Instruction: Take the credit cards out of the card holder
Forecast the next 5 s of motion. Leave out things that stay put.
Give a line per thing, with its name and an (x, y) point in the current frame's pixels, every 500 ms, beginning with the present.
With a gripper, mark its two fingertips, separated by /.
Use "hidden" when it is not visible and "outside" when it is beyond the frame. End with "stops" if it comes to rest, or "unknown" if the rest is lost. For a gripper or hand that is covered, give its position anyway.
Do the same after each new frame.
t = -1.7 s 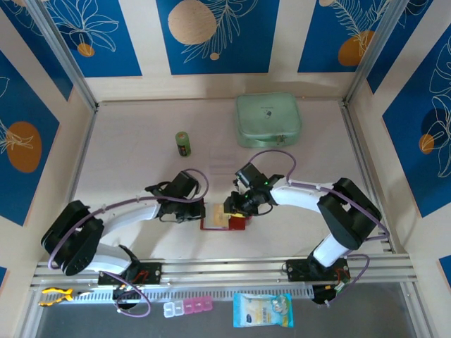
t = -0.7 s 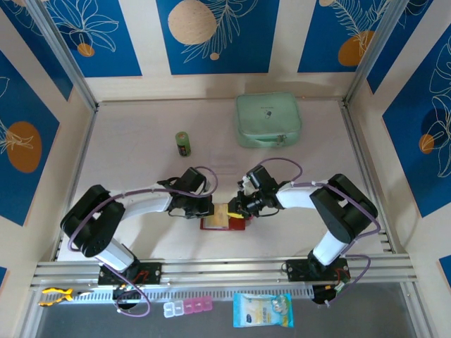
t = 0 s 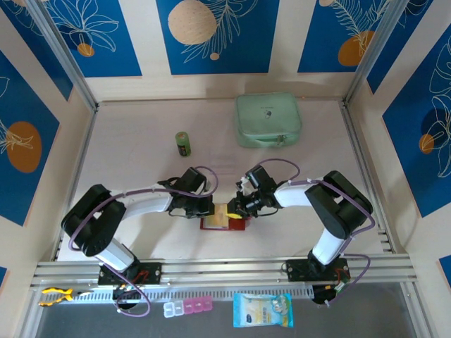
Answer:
gold credit card: (221, 215) (228, 210) (234, 190) (233, 159) (228, 155) (227, 165) (226, 172) (225, 174) stops
clear plastic card box: (223, 161) (223, 161) (223, 161) (223, 161) (223, 161) (224, 164) (225, 168) stops
robot's left gripper: (214, 212)/(214, 212) (215, 212)/(215, 212) (214, 209)/(215, 208) (199, 196)/(200, 196) (193, 195)/(194, 194) (192, 195)/(193, 195) (193, 196)/(193, 195) (194, 195)/(195, 194) (199, 190)/(199, 190) (204, 203)/(204, 203) (204, 212)/(204, 212)
robot's right gripper: (230, 207)/(232, 208) (238, 204)/(239, 204) (247, 182)/(247, 182) (243, 147)/(243, 147) (239, 146)/(239, 146) (234, 159)/(234, 159) (233, 168)/(233, 168) (231, 164)/(232, 160) (228, 163)/(230, 160) (225, 191)/(228, 191) (232, 204)/(234, 205)

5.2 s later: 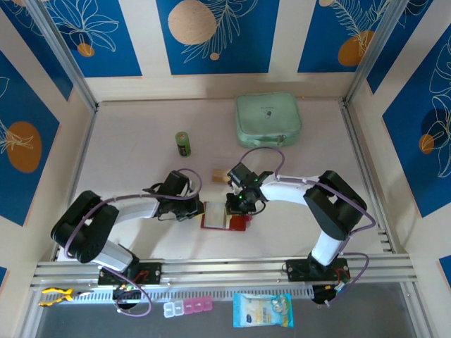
robot's left gripper: (205, 211)/(205, 211) (206, 210)/(206, 210) (206, 210)/(206, 210) (206, 209)/(206, 209) (206, 209)/(206, 209) (207, 208)/(207, 208) (215, 202)/(217, 201) (219, 208)/(223, 206) (215, 207)/(221, 204) (220, 209)/(225, 206) (233, 206)/(236, 205)
robot's right gripper: (235, 205)/(236, 205) (235, 201)/(236, 201) (233, 200)/(234, 200) (224, 201)/(230, 201) (227, 201)/(232, 202) (230, 203)/(234, 204) (230, 203)/(234, 203) (231, 203)/(235, 204) (230, 203)/(234, 204) (233, 199)/(238, 200) (243, 191)/(248, 193)

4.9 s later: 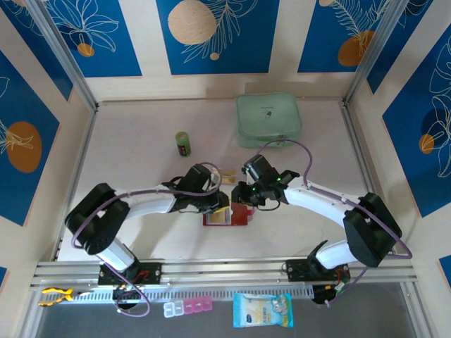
robot's left gripper: (228, 206)/(231, 205) (238, 207)/(243, 205) (229, 200)/(235, 198) (211, 209)/(214, 208) (209, 214)/(211, 213) (209, 214)/(211, 213) (209, 214)/(211, 213) (209, 214)/(211, 213) (209, 214)/(211, 213) (212, 208)/(213, 208) (212, 205)/(213, 204)
robot's right gripper: (239, 191)/(245, 192) (249, 192)/(254, 194) (247, 195)/(252, 197) (235, 201)/(239, 202) (230, 204)/(234, 205) (227, 203)/(230, 204) (225, 203)/(230, 204) (229, 202)/(234, 204) (230, 200)/(236, 202) stops

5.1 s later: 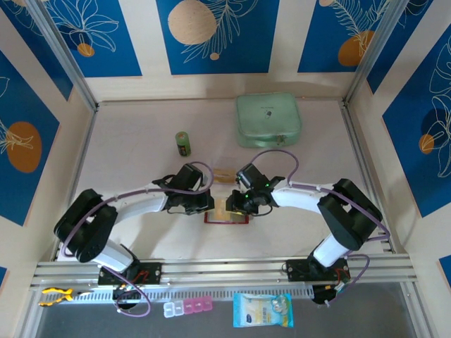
gold credit card: (223, 209) (223, 209) (223, 209) (223, 209) (224, 209) (230, 209) (231, 202) (230, 194) (230, 186) (227, 170) (227, 165)
robot's left gripper: (214, 206)/(215, 206) (217, 207)/(217, 207) (217, 209)/(217, 209) (217, 209)/(217, 209) (217, 209)/(217, 209) (217, 210)/(217, 210) (216, 210)/(217, 210) (213, 206)/(215, 205) (209, 204)/(210, 203) (204, 203)/(205, 203) (198, 202)/(199, 201)
robot's right gripper: (234, 201)/(239, 202) (233, 199)/(238, 201) (234, 200)/(239, 202) (232, 201)/(235, 202) (235, 201)/(236, 201) (241, 199)/(242, 200) (245, 197)/(246, 197) (245, 188)/(246, 188) (241, 178)/(241, 178) (237, 159)/(237, 159) (237, 156)/(237, 156)

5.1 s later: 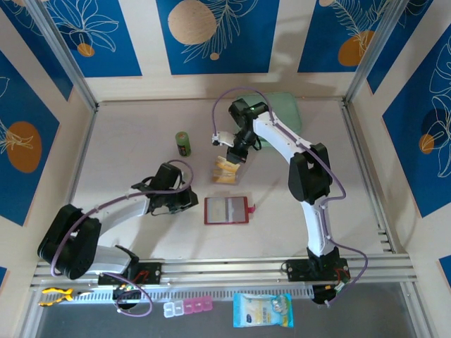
gold credit card: (228, 165) (228, 171) (226, 175) (224, 178) stops
robot's left gripper: (197, 201)/(198, 201) (196, 202)/(197, 201) (195, 202)/(196, 201) (196, 202)/(197, 201) (199, 201)/(200, 201) (207, 207)/(208, 206) (207, 212)/(207, 212) stops
robot's right gripper: (238, 158)/(238, 158) (238, 165)/(238, 165) (234, 170)/(234, 170) (235, 168)/(235, 166) (231, 171)/(233, 169) (236, 186)/(237, 186) (230, 190)/(235, 190) (222, 195)/(229, 196) (222, 200)/(230, 201) (226, 200)/(233, 201) (228, 202)/(235, 203)

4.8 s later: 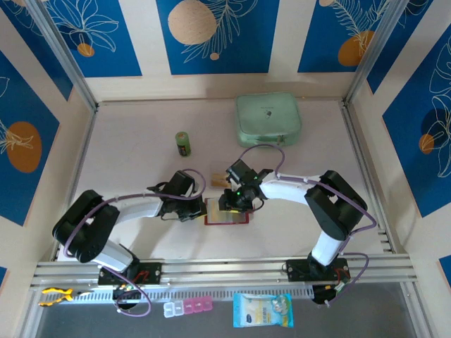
robot's left gripper: (207, 212)/(208, 212) (208, 206)/(212, 204) (215, 207)/(219, 205) (219, 207)/(221, 206) (225, 200)/(227, 199) (238, 199)/(239, 199) (241, 200)/(243, 199) (235, 202)/(237, 201) (218, 203)/(220, 202) (214, 204)/(215, 203) (210, 209)/(211, 208)
robot's right gripper: (227, 201)/(235, 202) (228, 202)/(236, 203) (228, 202)/(236, 203) (230, 201)/(237, 202) (236, 194)/(243, 195) (250, 188)/(257, 190) (254, 191)/(261, 193) (247, 192)/(255, 194) (230, 192)/(238, 193) (224, 195)/(232, 196) (225, 198)/(232, 199)

